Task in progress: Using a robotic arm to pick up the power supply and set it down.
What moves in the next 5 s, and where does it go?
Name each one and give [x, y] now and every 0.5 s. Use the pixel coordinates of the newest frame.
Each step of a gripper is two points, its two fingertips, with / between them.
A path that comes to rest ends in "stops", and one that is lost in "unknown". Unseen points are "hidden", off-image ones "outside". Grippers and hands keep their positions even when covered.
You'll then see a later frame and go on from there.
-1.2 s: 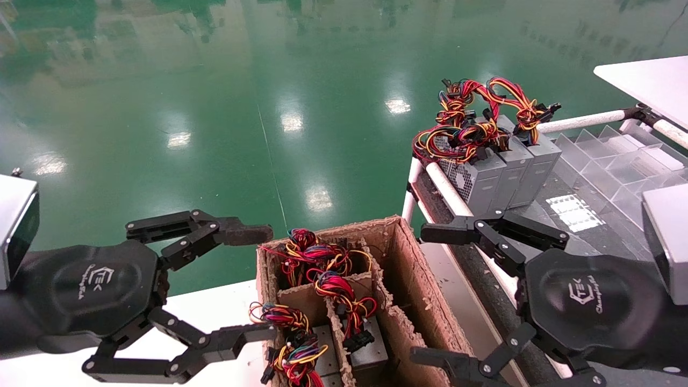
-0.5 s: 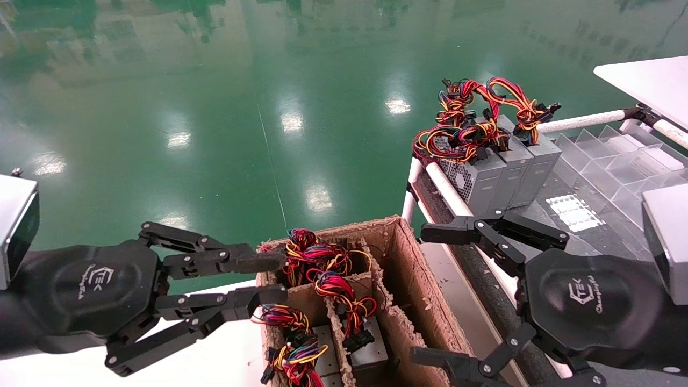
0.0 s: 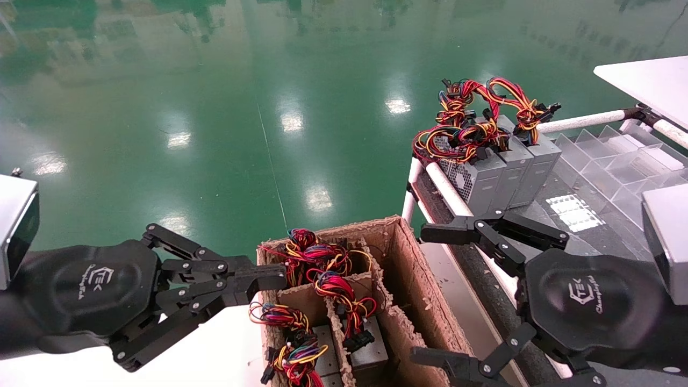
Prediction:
gray power supply with colored cables: [301, 374] [301, 374] [301, 374] [301, 374] [301, 374] [301, 374] [302, 374] [310, 372] [324, 354] [346, 311] [425, 249]
robot's left gripper: [286, 283]/[286, 273] [286, 283]/[286, 273] [283, 299]/[283, 258] [272, 327]/[273, 237] [262, 343]/[266, 228] stops
robot's right gripper: [415, 353]/[420, 255] [415, 352]/[421, 255] [409, 353]/[418, 266] [368, 374]/[381, 307] outside/[333, 342] outside/[305, 346] outside/[297, 363] [297, 374]/[299, 365] [314, 319]/[315, 312] [359, 237]/[361, 230] [467, 130]/[470, 123]

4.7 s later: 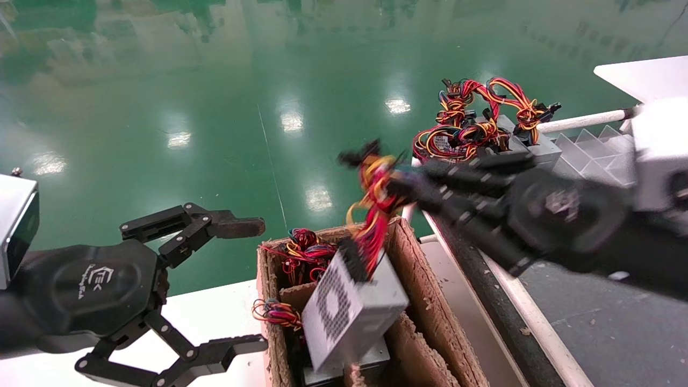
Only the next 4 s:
gray power supply with colored cables: [355, 290] [472, 221] [518, 196] [516, 199] [515, 203] [507, 201] [500, 198] [496, 200] [493, 201]
robot's right gripper: [394, 192]/[396, 185] [525, 104]/[528, 97] [644, 115]/[648, 109] [617, 174]/[621, 169] [553, 157]/[556, 152] [514, 134]/[518, 130] [508, 131]/[511, 127] [519, 138]/[526, 128] [532, 128]/[552, 104]

